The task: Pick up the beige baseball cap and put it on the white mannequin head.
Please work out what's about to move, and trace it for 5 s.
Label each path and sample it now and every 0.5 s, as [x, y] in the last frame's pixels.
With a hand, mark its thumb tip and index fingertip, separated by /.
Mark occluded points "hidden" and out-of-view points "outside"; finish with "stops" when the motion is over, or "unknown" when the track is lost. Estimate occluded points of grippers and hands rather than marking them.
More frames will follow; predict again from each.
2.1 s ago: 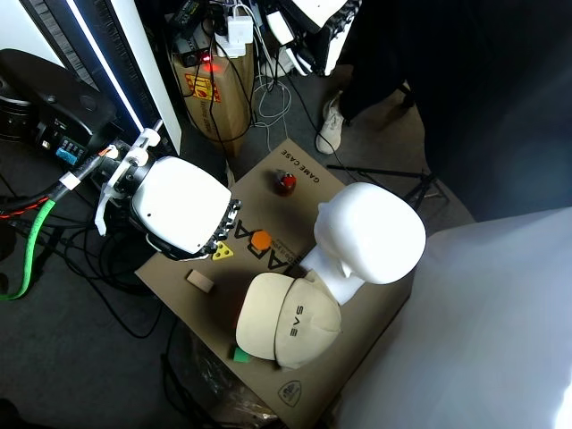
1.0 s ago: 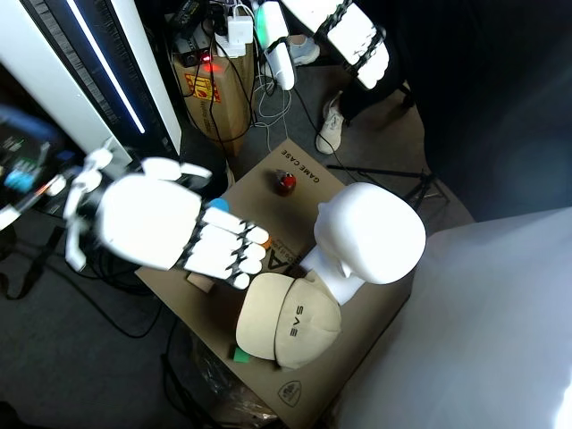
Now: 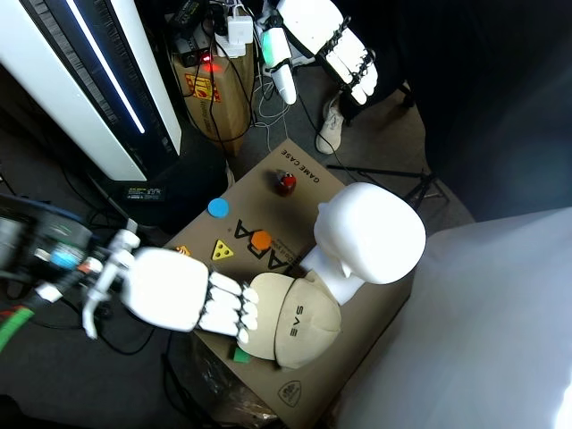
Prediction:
beige baseball cap: [290, 319] [290, 319] [290, 319] [290, 319] [290, 319] [291, 320] [291, 320] [294, 327] [298, 336] [301, 345] [338, 358]
left robot hand: [217, 291]/[256, 297] [240, 308]/[273, 315] [249, 314]/[278, 322] [260, 306]/[288, 309] [269, 305]/[297, 306] [276, 312]/[301, 314] [283, 319]/[305, 322] [292, 325]/[314, 328] [302, 331]/[324, 333] [313, 337]/[334, 339] [357, 337]/[385, 336]
right robot hand: [290, 103]/[361, 103] [293, 112]/[362, 113] [289, 129]/[356, 132] [285, 142]/[351, 148] [283, 146]/[350, 153] [286, 146]/[351, 152] [288, 146]/[353, 151] [294, 148]/[358, 153] [300, 151]/[363, 156] [306, 153]/[369, 159] [304, 155]/[366, 161]

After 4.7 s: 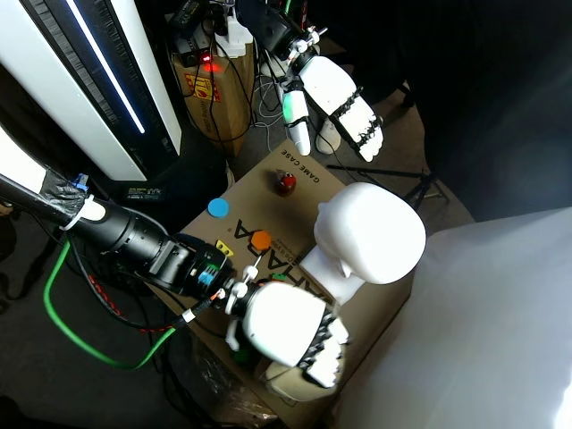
beige baseball cap: [302, 352] [362, 362] [409, 329] [401, 293] [393, 257] [386, 229] [382, 229] [379, 229] [371, 229] [363, 227] [356, 220]
left robot hand: [320, 336]/[344, 336] [382, 338]/[413, 336] [442, 282]/[478, 259] [416, 242]/[445, 223] [389, 202]/[412, 186] [366, 172]/[383, 159] [354, 181]/[367, 169] [342, 189]/[354, 179] [327, 203]/[341, 200] [317, 205]/[331, 203] [316, 189]/[332, 183]
right robot hand: [305, 155]/[367, 160] [303, 155]/[366, 161] [303, 151]/[365, 158] [303, 148]/[367, 154] [304, 145]/[368, 149] stops

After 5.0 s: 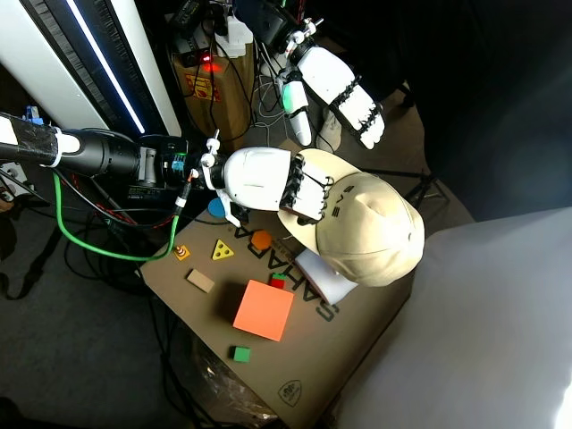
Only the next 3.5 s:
left robot hand: [316, 189]/[332, 183] [316, 189]/[332, 182] [311, 186]/[334, 183] [302, 183]/[332, 184] [275, 176]/[313, 180] [242, 176]/[283, 184] [223, 174]/[249, 187] [217, 152]/[231, 157]
right robot hand: [306, 145]/[369, 147] [307, 145]/[369, 147] [309, 142]/[373, 144] [311, 140]/[375, 142] [310, 140]/[374, 143] [312, 136]/[372, 139] [322, 115]/[359, 117] [326, 96]/[338, 89]

